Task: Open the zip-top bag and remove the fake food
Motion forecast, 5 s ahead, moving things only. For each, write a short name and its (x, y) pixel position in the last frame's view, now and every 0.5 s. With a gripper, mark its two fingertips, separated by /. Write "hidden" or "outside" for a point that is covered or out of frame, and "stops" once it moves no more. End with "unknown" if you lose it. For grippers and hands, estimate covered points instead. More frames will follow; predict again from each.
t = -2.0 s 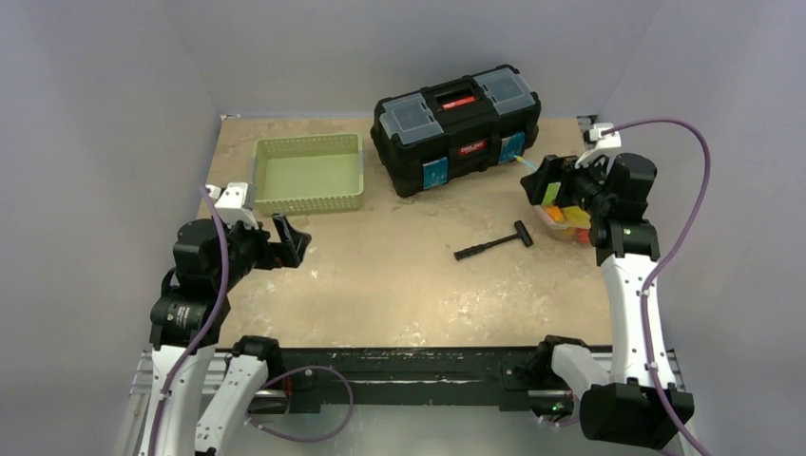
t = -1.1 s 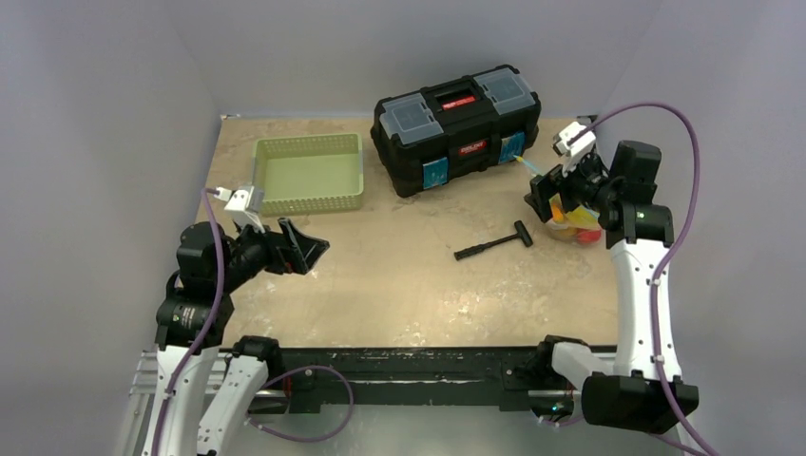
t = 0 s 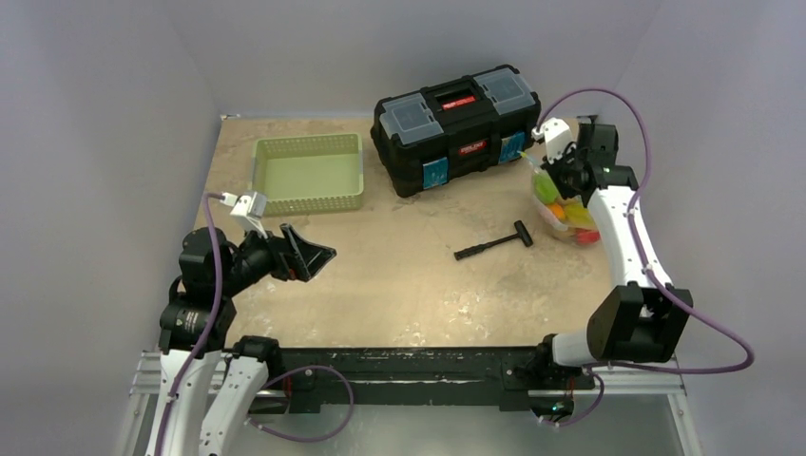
clear zip-top bag of fake food: (563, 208) (542, 177) (492, 211) (469, 257) (464, 272) (462, 277) stops
robot's left gripper: (306, 244)/(334, 249) (323, 238)/(345, 255) (347, 230)/(362, 262) (379, 256)/(389, 289) (385, 258)/(399, 291) (381, 252)/(399, 283) (384, 253)/(402, 284) (404, 253)/(417, 287) (425, 246)/(430, 269) (427, 253)/(430, 268) (426, 260)/(427, 263)
robot's right gripper: (562, 183)/(563, 183) (568, 146)/(569, 145) (508, 183)/(508, 182) (477, 235)/(477, 233) (469, 249)/(469, 248) (466, 253)/(466, 252) stops

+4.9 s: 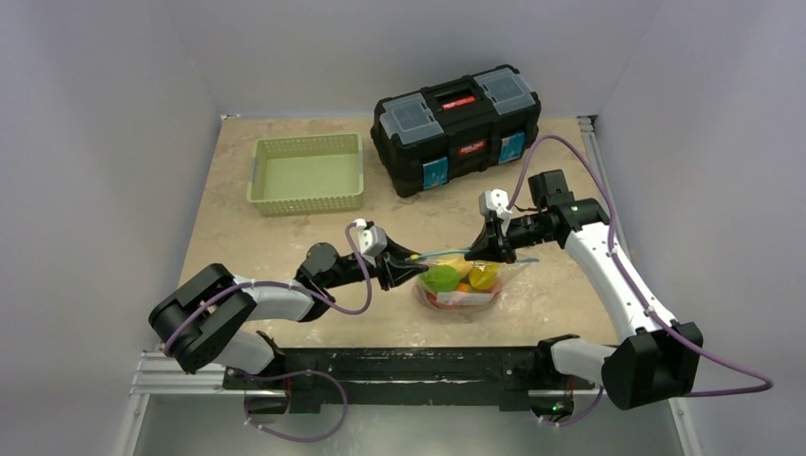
clear zip-top bag of fake food: (461, 278) (458, 276) (457, 275) (456, 275) (456, 275) (454, 275) (451, 276) (447, 276) (444, 276) stops
robot's left gripper: (426, 258)/(428, 265) (424, 258)/(424, 260) (425, 258)/(425, 259) (423, 257)/(424, 258) (422, 256)/(423, 257) (422, 256)/(423, 257) (417, 255)/(418, 256) (414, 253)/(414, 254) (410, 253)/(411, 254) stops
robot's right gripper: (465, 256)/(465, 255) (462, 261)/(457, 235) (414, 261)/(406, 240) (411, 253)/(409, 245) (412, 252)/(411, 247) (411, 250)/(411, 248) (418, 250)/(417, 248) (427, 248)/(427, 246) (435, 247)/(434, 245) (447, 249)/(446, 247) (455, 250)/(454, 248)

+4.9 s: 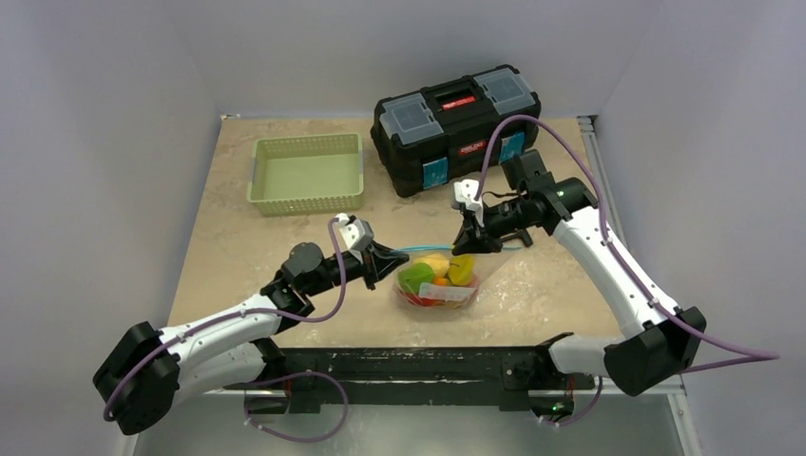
robot's right gripper: (454, 250)/(454, 248) (463, 253)/(463, 251) (473, 254)/(473, 252) (481, 256)/(481, 254) (489, 258)/(489, 256) (496, 257)/(496, 255) (505, 256)/(506, 254) (512, 258)/(513, 252) (486, 262)/(486, 233) (459, 249)/(453, 221) (443, 243)/(437, 214)

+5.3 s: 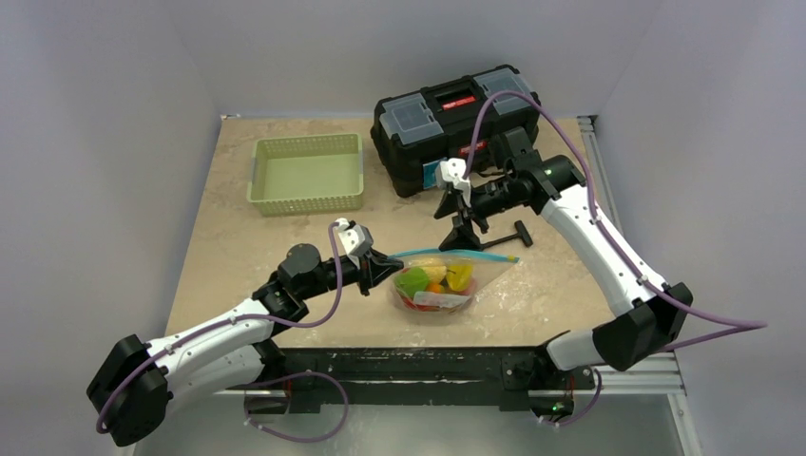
robot's left gripper: (402, 262)/(403, 264) (403, 263)/(403, 264) (403, 263)/(403, 265) (403, 264)/(404, 265) (404, 264)/(405, 265) (405, 264)/(406, 266) (404, 266)/(405, 268) (403, 265)/(407, 275) (402, 272)/(404, 280) stops
robot's right gripper: (439, 247)/(435, 218) (439, 247)/(435, 218) (439, 249)/(435, 221) (439, 249)/(435, 221) (433, 253)/(428, 227) (424, 254)/(420, 233) (428, 261)/(421, 239) (432, 265)/(426, 242) (430, 262)/(426, 241) (419, 269)/(413, 251) (418, 269)/(413, 250)

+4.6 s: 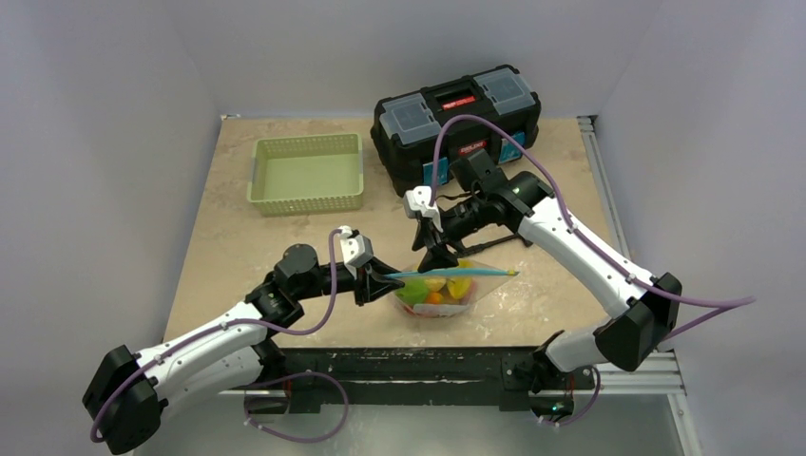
clear zip-top bag of fake food: (440, 287) (440, 287) (440, 287) (441, 287) (452, 281) (460, 270) (465, 258) (468, 245) (474, 229) (475, 233) (464, 250)
robot's left gripper: (402, 274)/(404, 282) (402, 274)/(404, 282) (401, 274)/(404, 281) (391, 262)/(400, 286) (366, 250)/(386, 280) (354, 249)/(379, 274) (351, 250)/(378, 272) (350, 250)/(377, 272) (349, 251)/(377, 272) (358, 257)/(383, 274) (389, 264)/(405, 279)
robot's right gripper: (418, 269)/(413, 251) (418, 268)/(413, 249) (426, 275)/(423, 260) (433, 272)/(432, 270) (451, 251)/(451, 250) (462, 235)/(462, 234) (468, 222)/(468, 221) (471, 203)/(471, 202) (478, 186)/(479, 185) (470, 207)/(471, 206) (445, 246)/(445, 245)

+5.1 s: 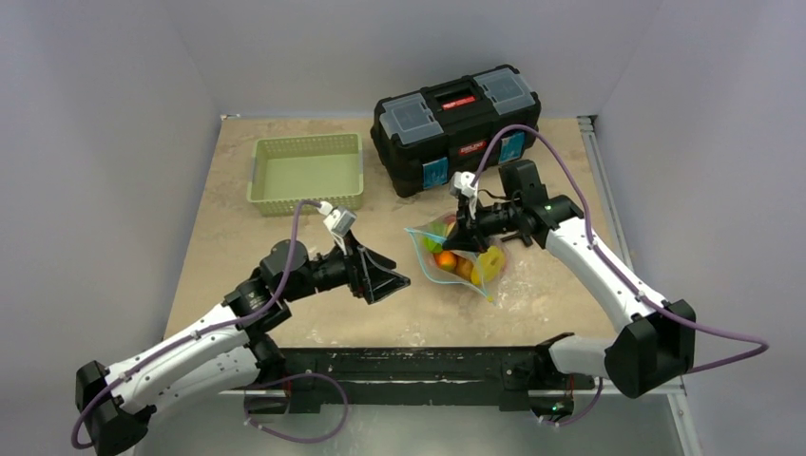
robot's left gripper: (396, 263)/(410, 278) (425, 260)/(444, 274) (423, 260)/(446, 270) (430, 253)/(452, 263) (440, 244)/(456, 251) (432, 255)/(448, 261) (427, 255)/(446, 262) (430, 260)/(449, 266) (429, 260)/(451, 268) (436, 260)/(456, 269) (439, 262)/(447, 264)

